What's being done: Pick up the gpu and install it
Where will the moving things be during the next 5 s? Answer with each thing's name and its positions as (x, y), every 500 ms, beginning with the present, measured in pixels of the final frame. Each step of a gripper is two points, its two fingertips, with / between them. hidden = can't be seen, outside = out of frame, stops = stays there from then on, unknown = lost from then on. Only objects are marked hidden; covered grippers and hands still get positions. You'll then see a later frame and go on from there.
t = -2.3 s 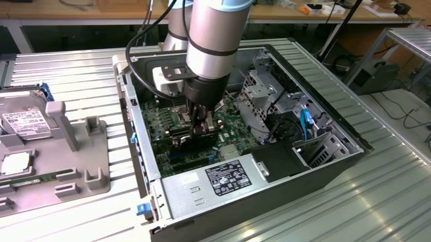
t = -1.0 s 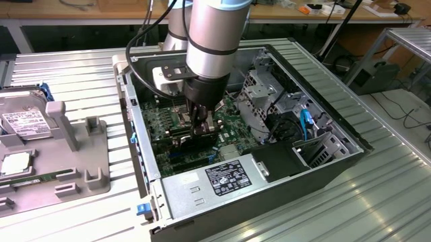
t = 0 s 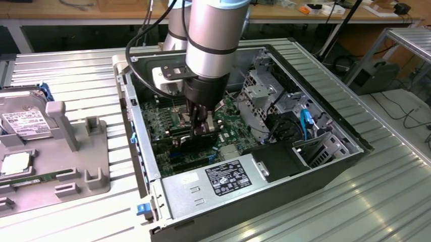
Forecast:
gripper: (195, 136)/(195, 137) (192, 137)/(192, 138) (190, 138)/(190, 138) (187, 139)/(187, 139) (184, 139)/(184, 139) (181, 140)/(181, 140) (179, 140)/(179, 140) (176, 140)/(176, 140) (174, 141)/(174, 141) (168, 142)/(168, 142) (166, 141)/(166, 141)

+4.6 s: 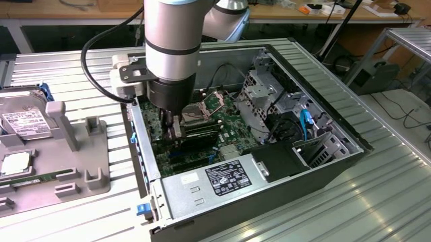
gripper: (168, 142)/(168, 142) (166, 141)/(166, 141) (164, 139)/(164, 139) (161, 137)/(161, 137) (160, 135)/(160, 135) (157, 133)/(157, 133) (156, 132)/(156, 133) (155, 132)/(155, 132) (154, 132)/(154, 132) stops

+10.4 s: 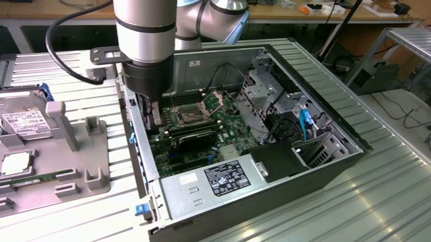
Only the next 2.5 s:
gripper: (149, 133)/(150, 133) (155, 131)/(155, 132) (164, 130)/(164, 130) (179, 127)/(179, 127) (188, 126)/(188, 127) (192, 128)/(192, 128)

